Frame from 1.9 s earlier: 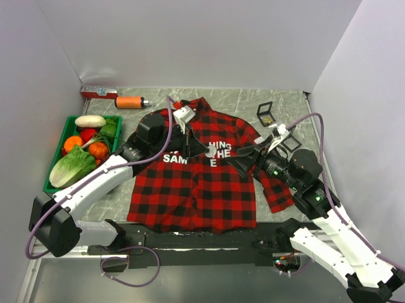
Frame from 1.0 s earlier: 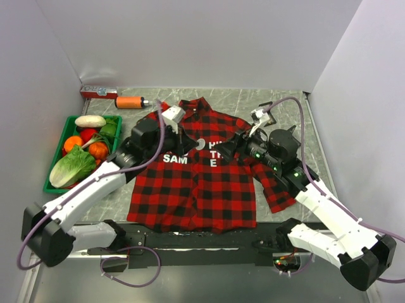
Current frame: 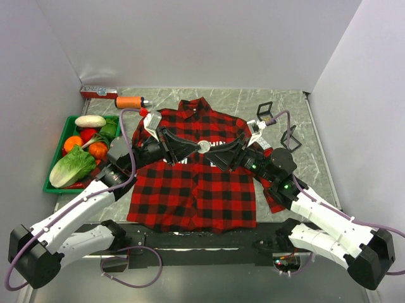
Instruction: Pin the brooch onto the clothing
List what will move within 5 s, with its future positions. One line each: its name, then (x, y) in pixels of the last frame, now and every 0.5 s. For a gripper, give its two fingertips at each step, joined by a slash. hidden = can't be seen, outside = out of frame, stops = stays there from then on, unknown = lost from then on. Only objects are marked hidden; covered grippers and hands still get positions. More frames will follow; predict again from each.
robot's right gripper: (204, 152)/(208, 148) (204, 150)/(207, 147) (205, 149)/(207, 147) (205, 148)/(207, 146) (205, 146)/(205, 145) (204, 142)/(204, 142) (203, 143)/(203, 143) (203, 143)/(203, 143) (202, 143)/(203, 143) (201, 144)/(204, 143) (207, 147)/(217, 143)

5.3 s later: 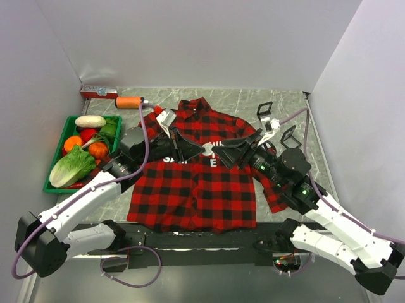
round white brooch: (208, 149) (209, 151) (211, 154) (213, 160) (213, 163) (213, 165) (213, 165) (213, 165) (213, 163) stops
robot's left gripper: (204, 148)/(204, 148) (204, 148)/(205, 148) (207, 152)/(207, 152) (209, 158)/(209, 158) (210, 160)/(210, 160) (210, 162)/(210, 162) (210, 163)/(210, 163) (210, 163)/(210, 163) (211, 161)/(211, 161) stops
robot's right gripper: (212, 146)/(222, 140) (210, 150)/(217, 146) (212, 157)/(215, 152) (215, 163)/(218, 157) (212, 167)/(214, 163) (213, 165)/(214, 162) (213, 164)/(214, 162) (213, 163)/(213, 163) (213, 161)/(213, 161) stops

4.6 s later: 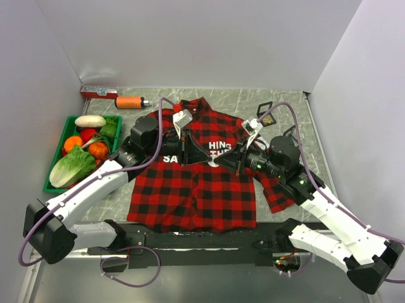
robot's left gripper: (212, 158)/(212, 158) (213, 159)/(213, 159) (214, 161)/(214, 161) (214, 159)/(214, 159) (201, 143)/(201, 143) (210, 135)/(210, 135) (213, 139)/(213, 139) (216, 142)/(216, 142) (218, 145)/(218, 145) (218, 145)/(218, 145) (223, 145)/(223, 145)
robot's right gripper: (214, 158)/(214, 158) (215, 158)/(215, 158) (214, 161)/(219, 158) (226, 160)/(233, 154) (232, 150)/(242, 148) (251, 136)/(263, 136) (264, 143)/(277, 144) (269, 146)/(282, 148) stops

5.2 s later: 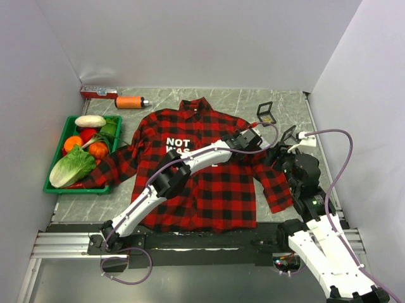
round white brooch: hidden hidden hidden hidden (234, 141) (235, 139) (236, 135) (232, 132) (231, 136) (231, 139) (230, 141)
red and black plaid shirt: (194, 169) (196, 170) (198, 171) (199, 172) (201, 173) (202, 173) (203, 174) stops
robot's left gripper: (225, 145)/(225, 145) (230, 148)/(230, 148) (227, 147)/(227, 148) (232, 146)/(232, 146) (233, 141)/(233, 141) (233, 139)/(233, 139) (233, 135)/(233, 135) (229, 131)/(229, 131) (228, 137)/(228, 137) (228, 139)/(228, 139) (228, 140)/(228, 140)
robot's right gripper: (267, 148)/(280, 150) (265, 148)/(278, 150) (260, 152)/(272, 153) (254, 154)/(265, 156) (247, 159)/(258, 160) (247, 159)/(257, 162) (247, 157)/(256, 160) (248, 146)/(259, 148) (238, 146)/(248, 144) (235, 145)/(241, 142) (233, 144)/(239, 142)

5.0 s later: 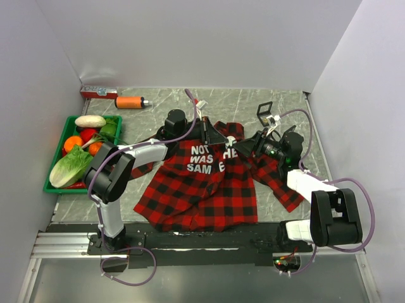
robot's right gripper: (233, 144)/(239, 142) (233, 143)/(238, 141) (232, 143)/(234, 142) (230, 143)/(232, 142) (230, 142)/(231, 142) (228, 144)/(231, 143) (228, 146)/(230, 144) (229, 149)/(233, 146) (233, 148)/(237, 144) (233, 145)/(237, 142) (233, 142)/(235, 141)

